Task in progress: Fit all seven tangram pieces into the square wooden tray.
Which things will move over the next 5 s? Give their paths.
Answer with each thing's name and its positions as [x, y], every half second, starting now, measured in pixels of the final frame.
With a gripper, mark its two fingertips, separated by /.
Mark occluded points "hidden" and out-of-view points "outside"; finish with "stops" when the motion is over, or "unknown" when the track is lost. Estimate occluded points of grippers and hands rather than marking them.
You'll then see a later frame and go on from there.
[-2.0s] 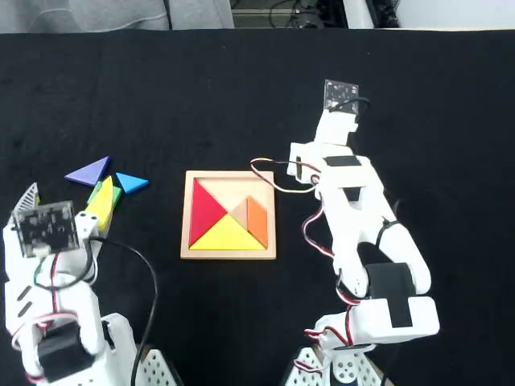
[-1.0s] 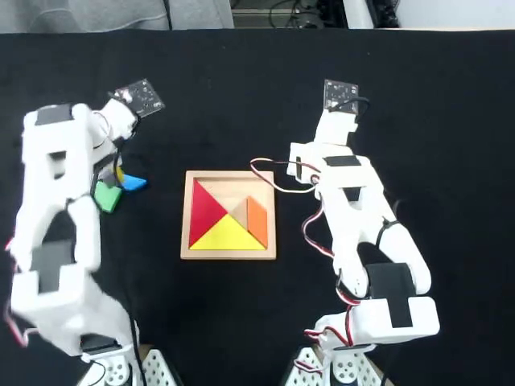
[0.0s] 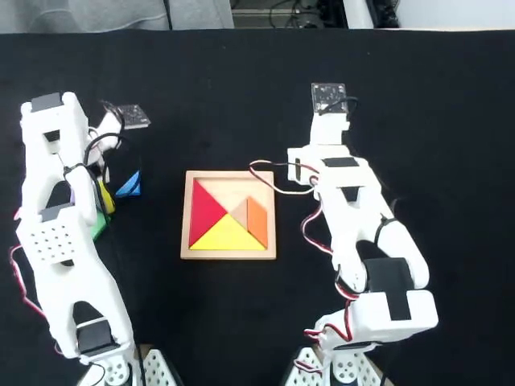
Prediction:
blue triangle: [132, 187] [130, 188] [129, 189] [129, 188] [132, 185] [163, 161] [31, 141] [31, 141] [31, 141] [39, 143] [50, 191]
left gripper: [111, 212]/[90, 206] [126, 206]/[101, 201] [141, 200]/[111, 196] [147, 196]/[116, 193] [145, 193]/[124, 190] [175, 166]/[157, 162] [216, 183]/[205, 174] [56, 141]/[44, 135] [23, 148]/[10, 153] [44, 142]/[28, 149] [68, 170]/[48, 177]
right gripper: [322, 191]/[332, 191] [322, 191]/[332, 191] [322, 191]/[332, 191] [322, 191]/[332, 191] [322, 191]/[332, 191] [340, 189]/[349, 190] [368, 187]/[377, 189] [368, 187]/[377, 189] [358, 187]/[368, 189] stops

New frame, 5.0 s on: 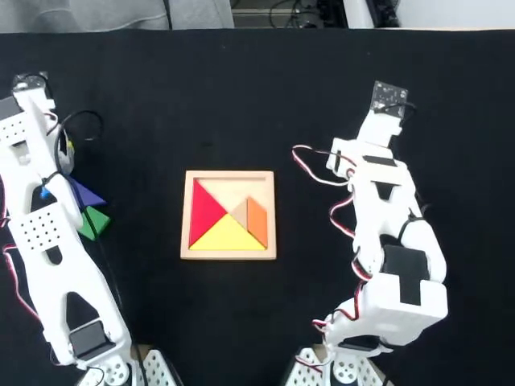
blue triangle: [50, 191] [52, 196] [53, 200] [54, 201] [55, 197] [61, 181] [62, 191] [45, 211] [38, 216] hidden hidden
green square: [92, 223] [92, 223] [92, 223] [92, 224] [92, 220] [94, 205] [93, 214] [76, 236] hidden hidden [101, 217]
purple triangle: [82, 195] [83, 196] [83, 197] [84, 198] [84, 194] [86, 178] [84, 187] [65, 209] [58, 210] hidden hidden
square wooden tray: [229, 215] [229, 215] [229, 215] [229, 215] [228, 212] [228, 203] [225, 206] [212, 220] [213, 221] [215, 220] [217, 220]
left gripper: [68, 170]/[48, 177] [60, 172]/[43, 177] [49, 178]/[33, 182] [27, 204]/[14, 206] [37, 227]/[23, 227] [56, 208]/[43, 210] [64, 231]/[49, 229] [50, 266]/[37, 262] [56, 273]/[44, 270] [64, 252]/[52, 250] [71, 231]/[60, 231]
right gripper: [358, 185]/[368, 187] [358, 185]/[368, 187] [358, 185]/[368, 187] [358, 184]/[368, 187] [358, 184]/[368, 187] [358, 184]/[368, 187] [357, 184]/[367, 187] [355, 184]/[365, 186] [371, 182]/[381, 184] [405, 185]/[414, 188] [438, 188]/[447, 192]

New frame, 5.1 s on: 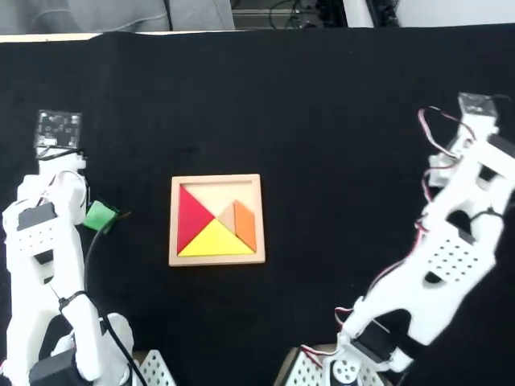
left gripper: [72, 227]/[61, 228] [51, 225]/[38, 227] [51, 222]/[38, 223] [53, 216]/[40, 213] [51, 220]/[37, 217] [48, 224]/[33, 221] [53, 224]/[31, 226] [62, 215]/[33, 228] [59, 205]/[34, 225] [60, 204]/[37, 225] [59, 206]/[41, 225]
right gripper: [445, 189]/[454, 193] [476, 201]/[485, 205] [459, 190]/[468, 193] [394, 157]/[405, 159] [373, 176]/[383, 177] [352, 196]/[362, 196] [340, 208]/[349, 207] stops

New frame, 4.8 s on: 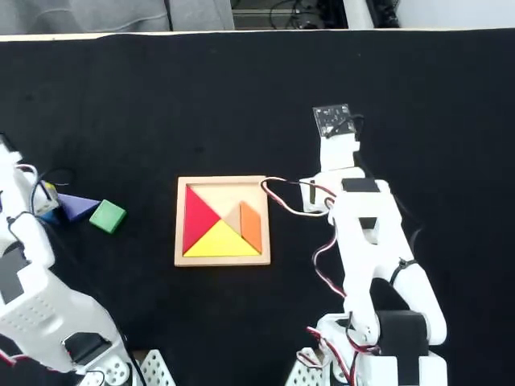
blue triangle: [49, 214] [51, 218] [77, 195] [125, 193] [173, 190] [211, 189] [212, 195] [211, 195] [209, 195] [207, 195] [205, 192]
left gripper: [59, 204]/[39, 224] [59, 209]/[43, 226] [92, 184]/[72, 203] [137, 182]/[119, 200] [183, 179]/[166, 197] [218, 174]/[201, 196] [200, 169]/[176, 201] [131, 191]/[96, 223] [114, 207]/[80, 235] [109, 222]/[80, 245] [108, 228]/[80, 249]
right gripper: [340, 209]/[349, 208] [340, 210]/[349, 209] [340, 211]/[349, 211] [340, 211]/[349, 211] [340, 211]/[349, 211] [340, 211]/[349, 211] [334, 213]/[344, 212] [307, 220]/[317, 216] [273, 219]/[282, 214] [237, 216]/[246, 211] [220, 211]/[229, 206]

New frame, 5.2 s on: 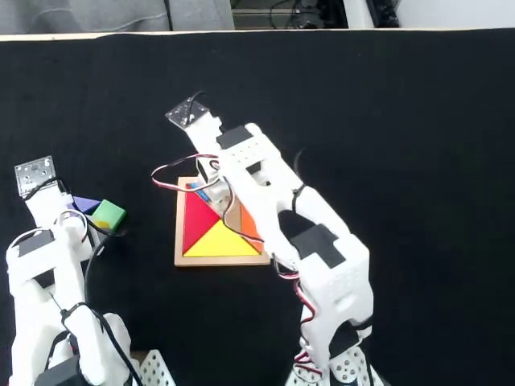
green square: [108, 216] [108, 216] [108, 216] [108, 216] [108, 216] [108, 216] [106, 216] [106, 217] [122, 215] [161, 210] [200, 205]
purple triangle: [76, 206] [76, 206] [76, 206] hidden hidden hidden [65, 211] stops
left gripper: [108, 228]/[80, 249] [107, 224]/[80, 248] [107, 224]/[70, 237] [128, 232]/[83, 228] [136, 231]/[91, 221] [133, 224]/[92, 216] [125, 224]/[93, 216] [122, 227]/[94, 217] [135, 227]/[111, 214] [174, 220]/[150, 208] [212, 214]/[189, 201]
right gripper: [219, 208]/[227, 203] [241, 189]/[249, 184] [300, 215]/[310, 211] [311, 213]/[321, 210] [316, 210]/[326, 208] [316, 209]/[326, 207] [316, 209]/[326, 207] [316, 209]/[326, 207] [319, 208]/[329, 206] [328, 206]/[337, 205] [336, 204]/[345, 203]

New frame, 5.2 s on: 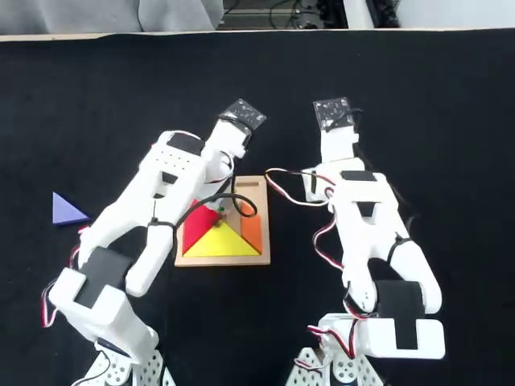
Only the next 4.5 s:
green square: [216, 203] [218, 202] [221, 202] [222, 203] [227, 201] [230, 198] [226, 200] stops
left gripper: [228, 211]/[205, 199] [235, 221]/[206, 200] [241, 231]/[207, 202] [212, 213]/[182, 201] [216, 211]/[201, 205] [234, 183]/[211, 182] [235, 187]/[218, 187] [241, 194]/[217, 192] [240, 201]/[211, 197] [231, 201]/[202, 197]

